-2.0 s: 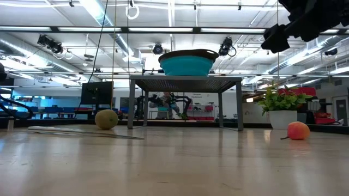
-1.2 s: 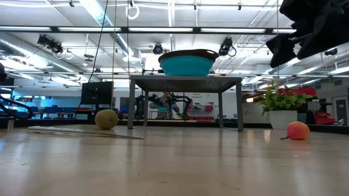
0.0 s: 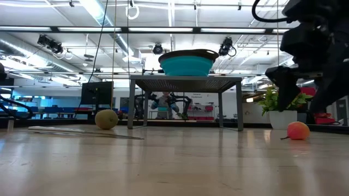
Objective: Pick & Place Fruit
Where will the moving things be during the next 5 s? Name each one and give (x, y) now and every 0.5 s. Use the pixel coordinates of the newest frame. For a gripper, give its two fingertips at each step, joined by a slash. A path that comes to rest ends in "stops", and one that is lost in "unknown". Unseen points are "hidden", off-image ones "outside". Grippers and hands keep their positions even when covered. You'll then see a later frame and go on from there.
orange-red fruit with stem: (298, 131) (298, 131) (298, 131) (298, 131) (298, 131) (298, 131) (295, 127) (285, 110) (275, 89) (261, 58) (251, 48)
robot's right gripper: (308, 112)/(277, 110) (306, 127)/(276, 121) (308, 138)/(278, 130) (307, 139)/(280, 133) (303, 138)/(283, 133) (301, 138)/(285, 134) (302, 137)/(286, 133) (289, 120)/(274, 117) (274, 88)/(261, 88) (261, 56)/(249, 58) (250, 45)/(241, 48)

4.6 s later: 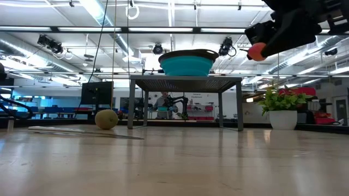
orange-red fruit with stem: (258, 52) (249, 47) (240, 44) (231, 42) (224, 35) (223, 31) (221, 23) (220, 22) (214, 18) (209, 13) (202, 22)
robot's right gripper: (261, 56)/(249, 58) (247, 44)/(238, 46) (241, 48)/(234, 50) (226, 39)/(223, 42) (222, 43)/(221, 45) (219, 37)/(219, 39) (217, 25)/(219, 28) (216, 22)/(217, 25) (212, 19)/(213, 23) (204, 11)/(206, 16) (197, 21)/(200, 24)

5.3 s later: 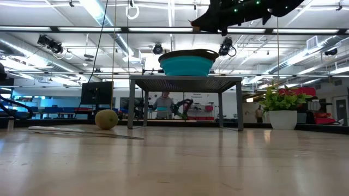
orange-red fruit with stem: (198, 24) (195, 24) (190, 26) (187, 41) (187, 41) hidden hidden hidden hidden hidden hidden
robot's right gripper: (192, 23)/(195, 27) (189, 22)/(192, 25) (184, 24)/(187, 27) (181, 42)/(184, 44) (181, 42)/(185, 45) (180, 43)/(186, 47) (188, 22)/(194, 27) (195, 15)/(198, 21) (202, 9)/(202, 16) outside/(216, 4) outside

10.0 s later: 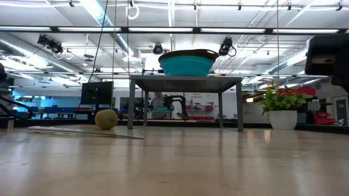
dark red pear with stem: hidden hidden hidden hidden hidden hidden hidden hidden (227, 2) (225, 13) (215, 25)
robot's right gripper: outside outside outside outside outside outside outside outside outside (225, 11)/(219, 18) (211, 21)/(209, 26)

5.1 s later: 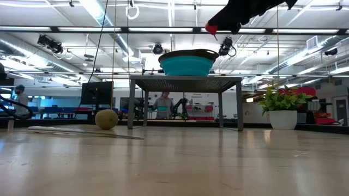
dark red pear with stem: (212, 27) (210, 29) (201, 30) (191, 35) hidden hidden hidden hidden hidden hidden hidden
robot's right gripper: (209, 24)/(208, 28) (207, 31)/(208, 35) (198, 25)/(200, 29) (185, 31)/(188, 34) (181, 42)/(183, 45) (181, 43)/(184, 46) (181, 44)/(185, 49) (186, 29)/(190, 35) (188, 20)/(191, 27) (193, 5)/(192, 15) outside

